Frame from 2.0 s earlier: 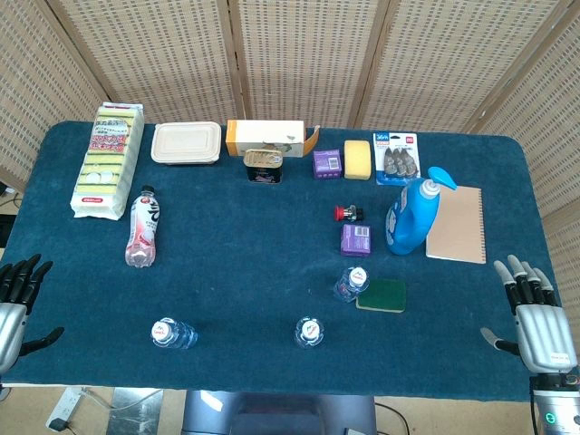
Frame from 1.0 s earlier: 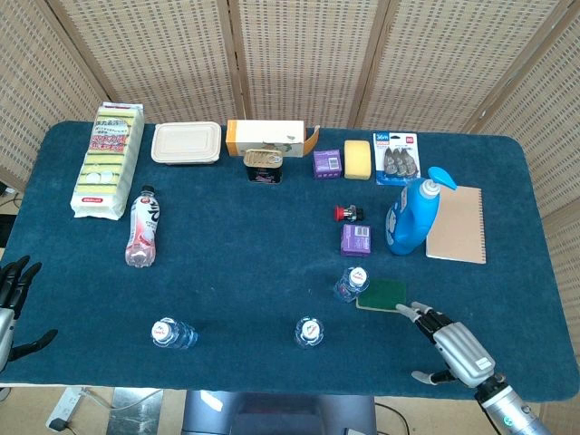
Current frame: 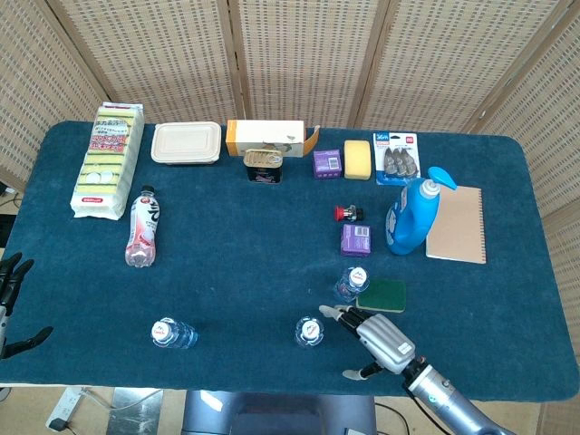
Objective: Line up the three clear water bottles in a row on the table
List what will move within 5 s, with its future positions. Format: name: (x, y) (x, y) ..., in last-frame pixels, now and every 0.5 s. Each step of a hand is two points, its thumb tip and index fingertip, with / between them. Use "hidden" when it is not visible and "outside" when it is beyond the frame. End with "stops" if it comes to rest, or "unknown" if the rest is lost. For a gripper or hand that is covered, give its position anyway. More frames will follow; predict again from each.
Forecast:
clear water bottle with white cap: (309, 333) (311, 346) (309, 342) (295, 323) (280, 301) (280, 286) (283, 286) (288, 282) stops
left robot hand: (52, 328)/(33, 261) (49, 328)/(29, 260) (48, 329)/(28, 261) (50, 329)/(30, 261) (51, 328)/(31, 260) (51, 330)/(33, 261) (50, 331)/(32, 262) (50, 331)/(31, 262) (50, 332)/(32, 263) (63, 331)/(48, 261) (101, 346)/(101, 280)
right robot hand: (343, 372)/(320, 308) (327, 369)/(303, 322) (314, 357)/(301, 324) (300, 338)/(288, 305) (283, 317)/(274, 284) (281, 301)/(274, 270) (285, 301)/(275, 268) (289, 297)/(275, 262) (289, 301)/(270, 252) (327, 295)/(304, 225) (418, 290)/(407, 226)

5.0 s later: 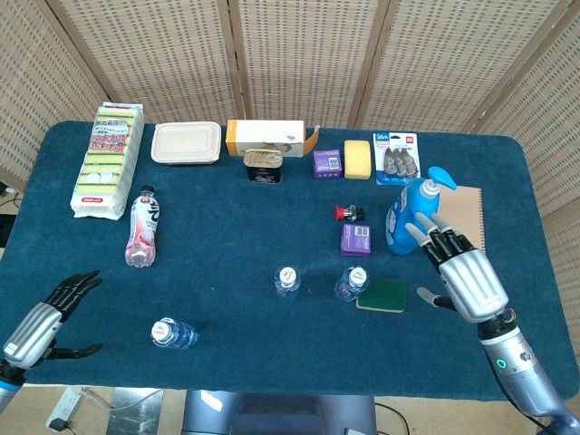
clear water bottle with white cap: (175, 334) (175, 334) (175, 335) (177, 331) (185, 315) (204, 287) (224, 277) (232, 282) stops
left robot hand: (101, 346)/(101, 280) (140, 353)/(147, 286) (168, 356)/(179, 293) (186, 347)/(195, 300) (195, 328)/(199, 303) (214, 300)/(216, 276) (235, 290)/(237, 268) (245, 296)/(247, 274) (246, 298)/(249, 276) (246, 297)/(250, 274) (244, 300)/(252, 261)
right robot hand: (418, 290)/(407, 226) (469, 311)/(481, 248) (473, 317)/(490, 254) (480, 320)/(498, 255) (491, 325)/(510, 258) (496, 326)/(516, 259) stops

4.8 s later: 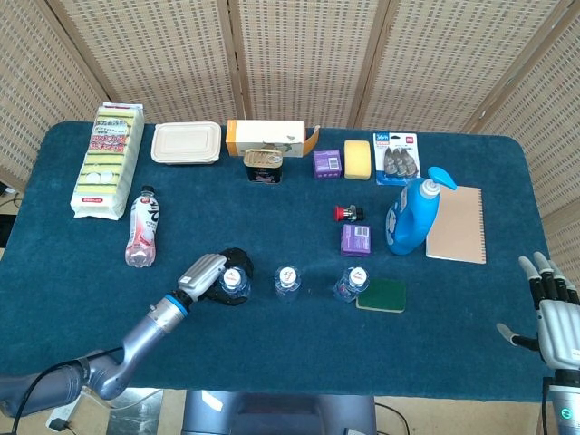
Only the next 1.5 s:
left robot hand: (246, 299)/(252, 274) (241, 301)/(253, 243) (162, 302)/(159, 238) (82, 303)/(64, 233)
right robot hand: (498, 325)/(520, 258) (497, 326)/(518, 258) (493, 326)/(513, 259) (488, 326)/(507, 259)

